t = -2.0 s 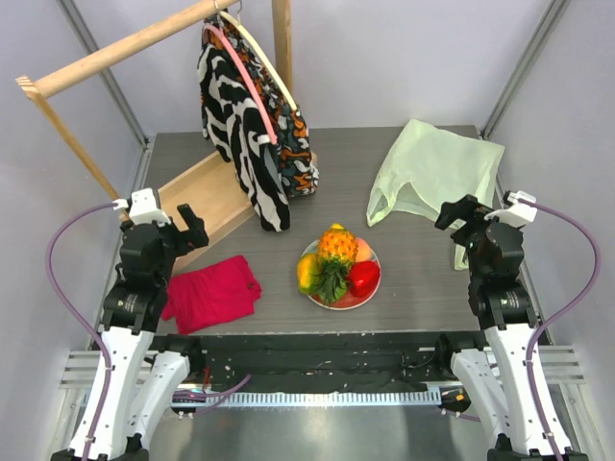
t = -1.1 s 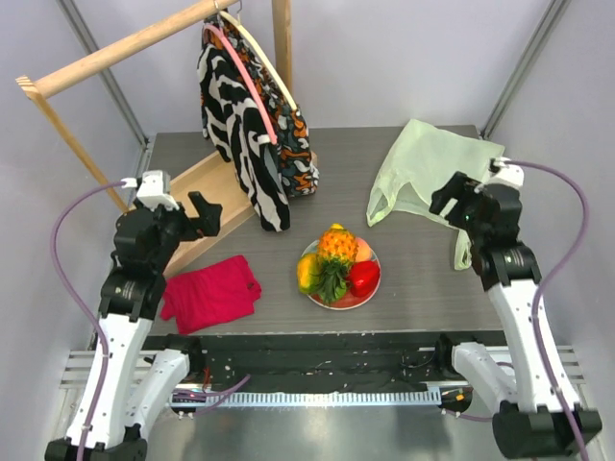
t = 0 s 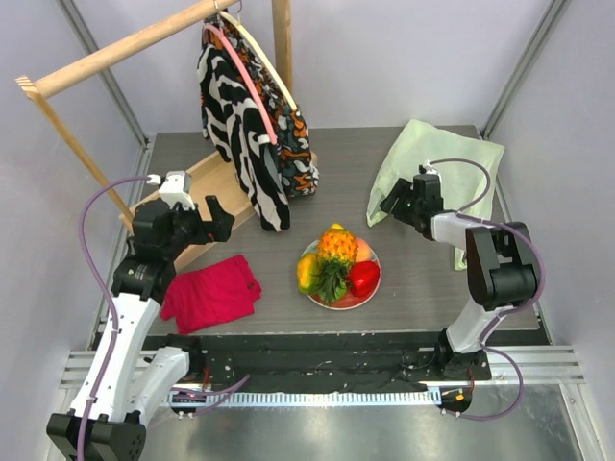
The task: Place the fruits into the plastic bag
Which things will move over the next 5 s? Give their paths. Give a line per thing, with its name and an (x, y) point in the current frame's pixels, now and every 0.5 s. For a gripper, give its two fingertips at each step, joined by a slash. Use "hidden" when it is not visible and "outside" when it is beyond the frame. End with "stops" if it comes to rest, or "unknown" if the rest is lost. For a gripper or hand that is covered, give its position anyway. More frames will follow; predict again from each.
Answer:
light green plastic bag: (437, 178) (435, 178) (410, 175) (390, 204) (383, 219) (388, 223) (390, 226) (390, 226) (381, 200) (395, 184) (398, 194)
robot's left gripper: (199, 216)/(232, 216) (212, 215)/(241, 215) (263, 196)/(292, 206) (308, 202)/(336, 213) (331, 203)/(344, 205) (341, 210)/(341, 210) (335, 207)/(335, 207) (334, 207)/(334, 207) (318, 201)/(344, 205) (291, 196)/(315, 210) (331, 229)/(356, 246)
robot's right gripper: (382, 205)/(398, 212) (384, 194)/(384, 194) (372, 160)/(372, 160) (353, 187)/(354, 187) (351, 201)/(351, 201) (358, 207)/(367, 208) (382, 212)/(405, 214) (379, 225)/(401, 227) (401, 179)/(401, 179) (416, 154)/(416, 154) (408, 147)/(408, 147)

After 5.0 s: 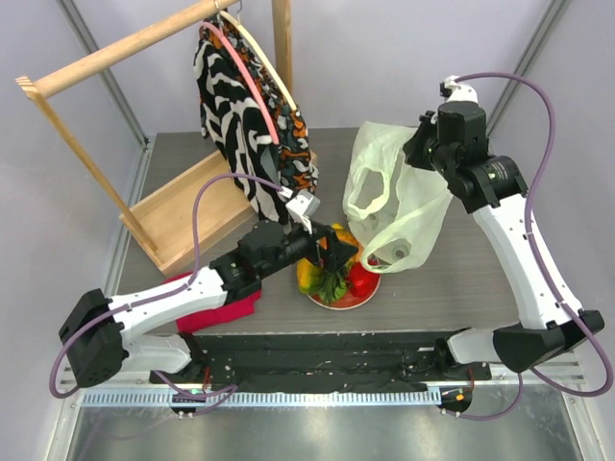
light green plastic bag: (398, 194) (382, 181) (388, 192) (398, 201) (407, 209) (409, 208) (406, 209) (402, 207) (375, 193) (370, 196) (373, 198)
robot's left gripper: (331, 228)/(356, 245) (335, 217)/(363, 226) (347, 214)/(347, 214) (323, 214)/(336, 217) (330, 214)/(360, 232) (336, 202)/(369, 217) (351, 202)/(364, 208) (355, 197)/(355, 197) (343, 180)/(343, 180) (336, 198)/(336, 198) (333, 202)/(334, 202)
robot's right gripper: (407, 147)/(408, 147) (403, 148)/(403, 148) (428, 153)/(429, 153) (457, 148)/(457, 148) (422, 164)/(422, 164) (404, 163)/(404, 163) (398, 168)/(398, 168) (396, 173)/(403, 172) (377, 179)/(405, 176) (344, 234)/(367, 230) (334, 266)/(351, 263)

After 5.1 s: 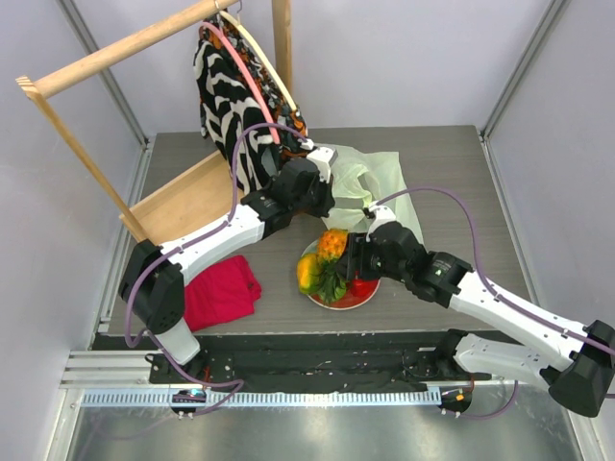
toy pineapple: (335, 261) (335, 261) (335, 261) (336, 260) (344, 247) (357, 223) (378, 220) (368, 212) (365, 204) (382, 206) (400, 209)
robot's left gripper: (333, 202)/(334, 202) (333, 203)/(333, 203) (333, 204)/(333, 204) (333, 203)/(333, 203) (338, 201)/(339, 201) (336, 199)/(336, 200) (339, 190)/(340, 190) (343, 189)/(343, 189) (343, 189)/(343, 189) (347, 187)/(347, 186) (348, 193)/(348, 193)
robot's right gripper: (334, 267)/(351, 265) (334, 278)/(347, 275) (337, 282)/(347, 279) (343, 278)/(343, 278) (345, 267)/(345, 267) (354, 241)/(354, 241) (375, 225)/(375, 225) (362, 223)/(362, 223) (359, 214)/(359, 214) (383, 211)/(384, 211) (395, 217)/(395, 217)

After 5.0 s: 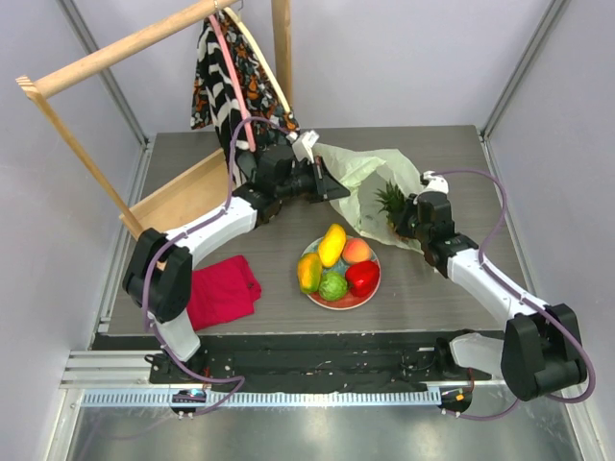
light green plastic bag: (377, 197) (392, 199) (423, 198) (442, 191) (440, 187) (429, 189) (419, 194) stops
toy pineapple: (400, 209) (407, 204) (422, 197) (430, 212) (423, 211) (419, 210) stops
robot's left gripper: (348, 191)/(348, 191) (361, 217)/(361, 217) (397, 219)/(397, 219) (419, 219)/(419, 219) (393, 201)/(394, 201) (375, 201)/(375, 201) (369, 205)/(369, 205) (365, 208)/(365, 208) stops
robot's right gripper: (395, 218)/(395, 218) (388, 196)/(388, 196) (416, 181)/(416, 181) (412, 197)/(412, 197) (405, 198)/(422, 203) (400, 187)/(427, 192) (402, 181)/(429, 183) (371, 203)/(387, 193) (312, 273)/(324, 258) (335, 279)/(352, 268) (348, 277)/(374, 269)

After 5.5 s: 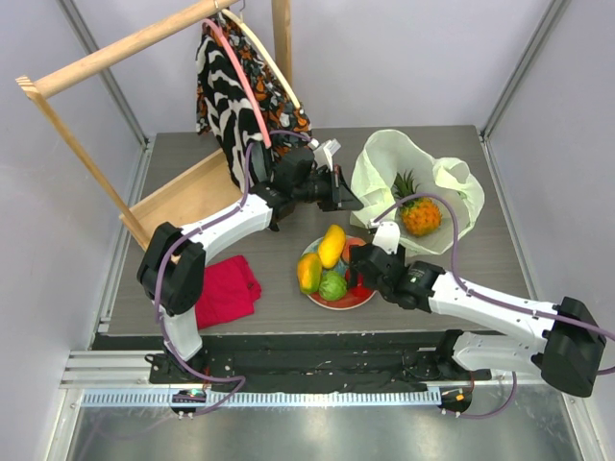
light green plastic bag: (415, 192) (407, 195) (407, 196) (409, 195) (407, 191) (405, 188) (404, 187) (404, 189) (405, 190) (403, 189) (400, 187)
red bell pepper: (363, 279) (362, 279) (361, 279) (362, 278) (360, 276) (341, 257) (351, 219) (385, 201) (409, 200) (407, 214) (398, 222)
robot's right gripper: (353, 272)/(383, 271) (347, 273)/(378, 276) (349, 273)/(374, 277) (356, 272)/(381, 277) (351, 278)/(374, 278) (326, 282)/(343, 269) (342, 228)/(366, 221) (384, 198)/(410, 200) (406, 192)/(433, 199) (400, 205)/(427, 209) (386, 222)/(411, 224)

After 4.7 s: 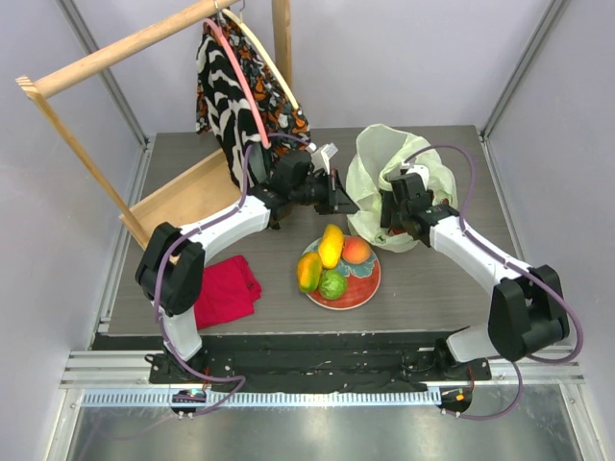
light green plastic bag: (400, 187) (400, 187) (401, 187) (398, 193) (396, 198) stops
round green fruit: (332, 285) (332, 285) (332, 285) (332, 285) (332, 285) (332, 285) (332, 285) (333, 285) (333, 283) (332, 275) (331, 267)
robot's left gripper: (358, 209)/(358, 209) (358, 209)/(358, 209) (358, 209)/(358, 209) (357, 212)/(357, 212) (353, 218)/(353, 218) (352, 218)/(353, 218) (351, 222)/(351, 222) stops
robot's right gripper: (389, 219)/(415, 220) (387, 222)/(412, 223) (387, 215)/(419, 219) (389, 188)/(419, 191) (336, 237)/(355, 225) (329, 273)/(351, 259) (327, 284)/(352, 271) (324, 286)/(349, 274) (322, 285)/(346, 275) (326, 286)/(348, 276) (323, 281)/(344, 268)

